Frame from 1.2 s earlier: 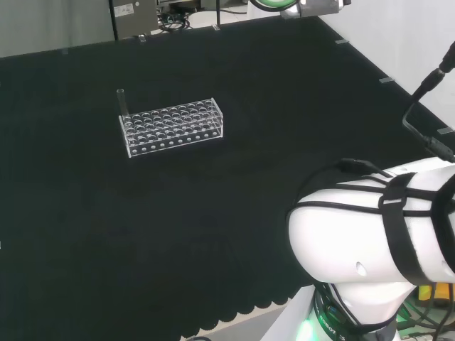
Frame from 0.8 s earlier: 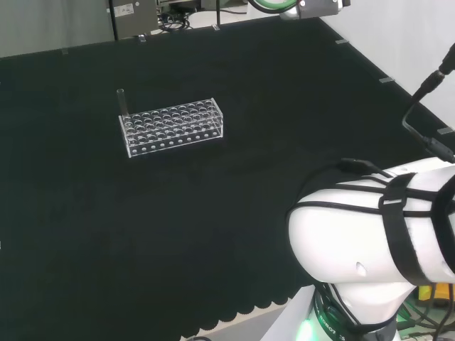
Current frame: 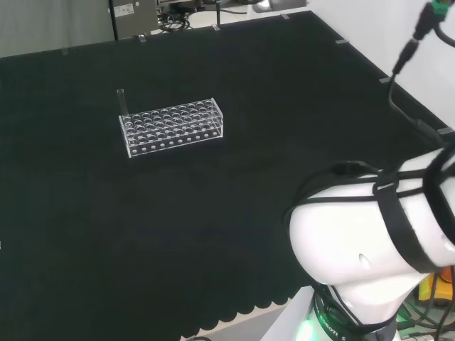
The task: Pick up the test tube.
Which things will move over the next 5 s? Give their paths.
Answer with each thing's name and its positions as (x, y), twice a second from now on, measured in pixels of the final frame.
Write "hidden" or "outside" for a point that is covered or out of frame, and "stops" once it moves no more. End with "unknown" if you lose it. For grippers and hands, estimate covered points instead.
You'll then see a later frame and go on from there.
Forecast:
robot's hand: outside outside (164, 18) (145, 37) (130, 57) (121, 75) (121, 84) (124, 93) (128, 99) (124, 100) (121, 102)

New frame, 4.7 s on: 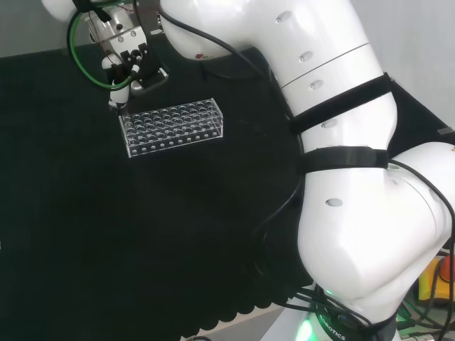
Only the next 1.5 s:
clear test tube: (125, 114) (125, 114) (126, 111) (125, 98)
robot's hand: (121, 99) (114, 104) (115, 100) (114, 85)

